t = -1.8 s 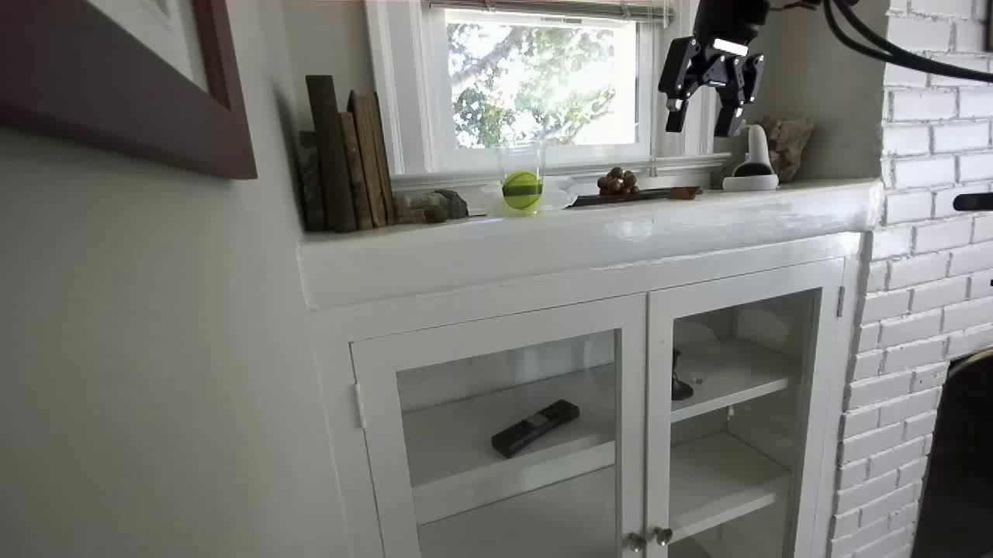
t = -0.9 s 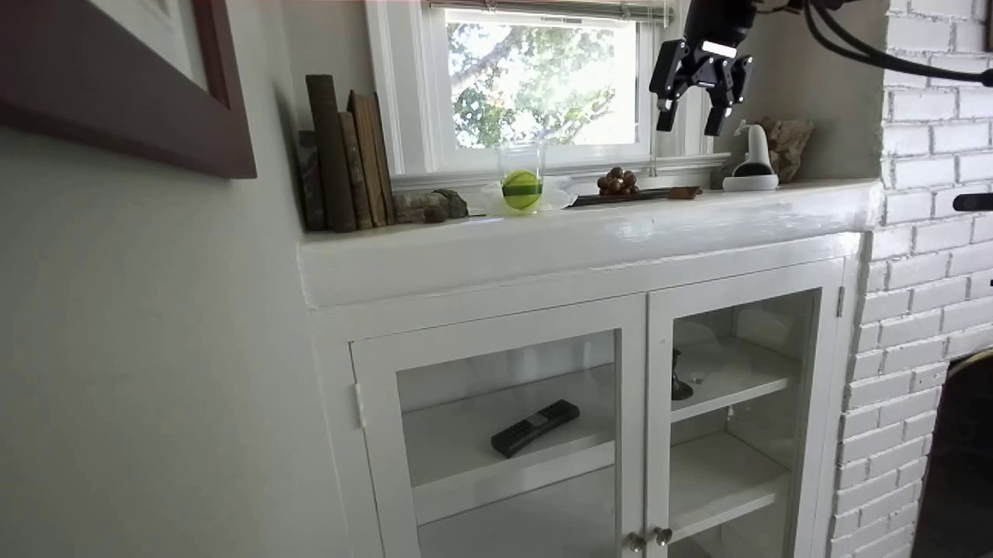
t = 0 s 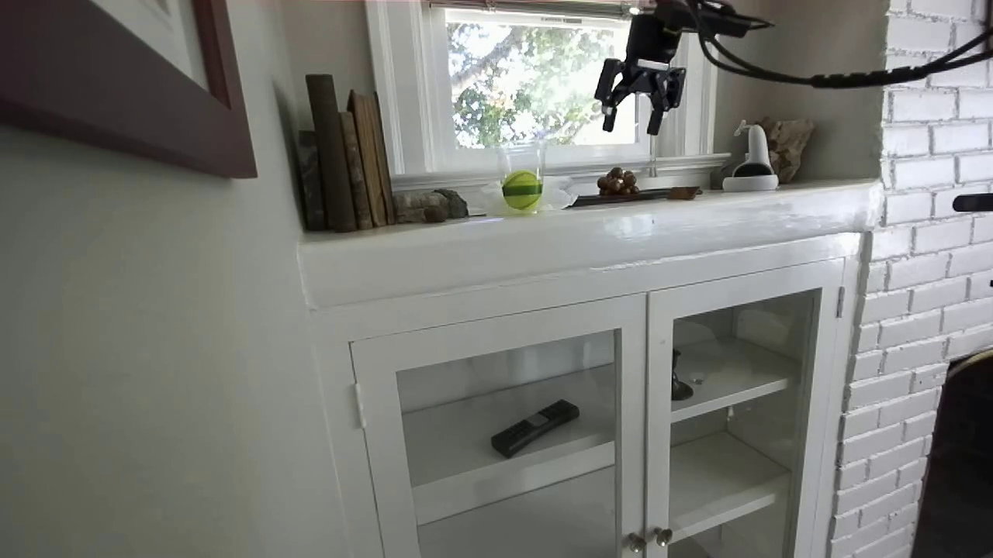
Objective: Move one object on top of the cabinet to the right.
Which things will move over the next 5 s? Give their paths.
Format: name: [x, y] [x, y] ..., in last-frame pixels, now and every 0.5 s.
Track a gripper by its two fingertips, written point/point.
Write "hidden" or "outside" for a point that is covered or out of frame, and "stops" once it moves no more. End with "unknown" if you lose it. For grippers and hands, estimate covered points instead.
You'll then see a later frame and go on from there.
gripper: [650, 135]/[609, 133] [631, 150]/[587, 149] [623, 148]/[578, 146] [622, 154]/[578, 152] [613, 165]/[570, 164] [598, 177]/[567, 175] [591, 182]/[572, 181] [590, 189]/[573, 188] [587, 195]/[573, 194] stops

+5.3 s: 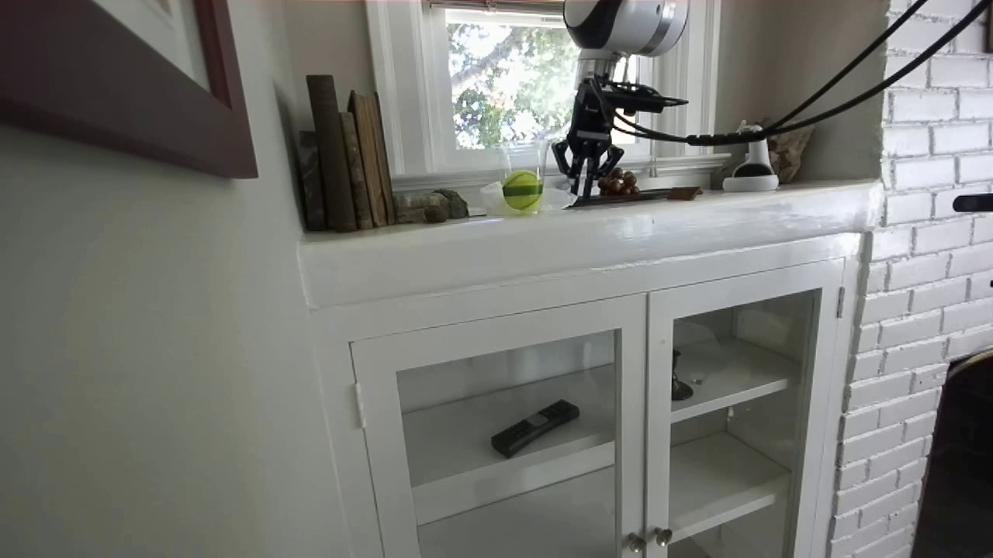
small dark object: [582, 198] [582, 198] [582, 198] [580, 198] [580, 198] [580, 190] [595, 164] [626, 158] [662, 159] [671, 171] [665, 187]
gripper: [586, 199]/[574, 199] [585, 199]/[573, 199] [584, 200]/[573, 200] [580, 201]/[575, 201] [579, 200]/[575, 200] [579, 195]/[575, 195] [591, 171]/[587, 171] [636, 147]/[632, 147] [671, 159]/[667, 158] [672, 175]/[668, 175] [666, 190]/[662, 190]

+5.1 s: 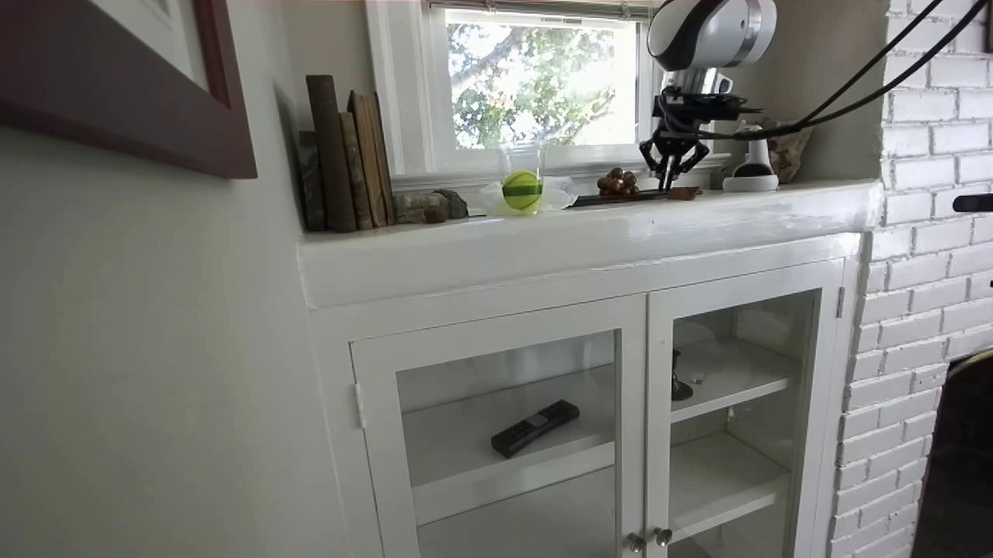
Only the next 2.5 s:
gripper: [665, 192]/[661, 192] [662, 193]/[658, 192] [669, 192]/[649, 191] [692, 171]/[649, 172] [687, 134]/[639, 136] [664, 121]/[614, 121]

